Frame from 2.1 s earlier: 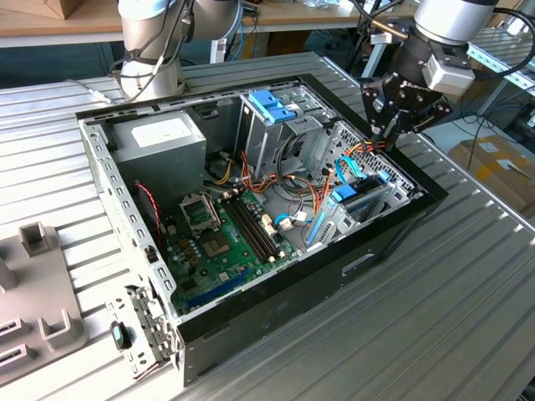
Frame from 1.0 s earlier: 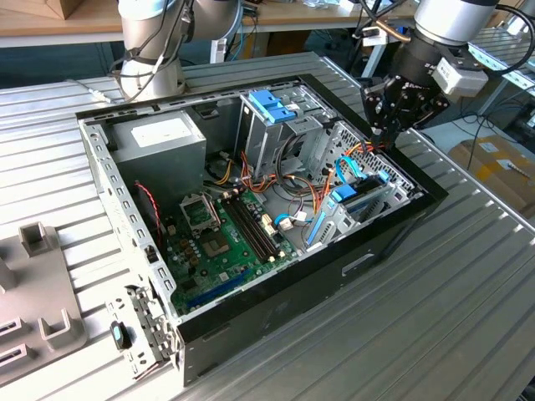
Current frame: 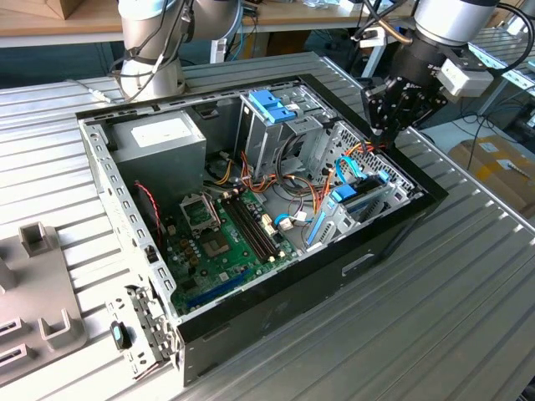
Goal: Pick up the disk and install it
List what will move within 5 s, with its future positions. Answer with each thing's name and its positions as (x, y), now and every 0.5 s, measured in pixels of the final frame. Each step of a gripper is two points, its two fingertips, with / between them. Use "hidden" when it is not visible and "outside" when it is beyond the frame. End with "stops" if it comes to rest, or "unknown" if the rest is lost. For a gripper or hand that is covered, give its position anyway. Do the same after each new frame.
gripper: (376, 142)/(386, 142) (376, 142)/(386, 142) (376, 141)/(387, 141) (378, 140)/(388, 140) (380, 137)/(390, 137) (382, 136)/(393, 135) (387, 134)/(398, 134) stops

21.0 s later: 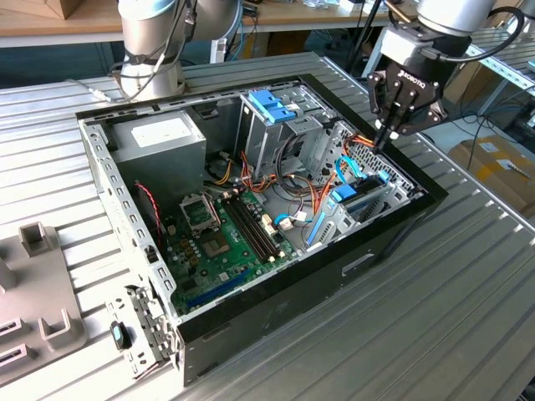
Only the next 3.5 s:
multicoloured SATA power cable: (353, 143) (350, 144) (347, 146) (344, 147) (342, 148) stops
gripper: (380, 143)/(382, 145) (373, 145)/(376, 148) (368, 147)/(371, 150) stops

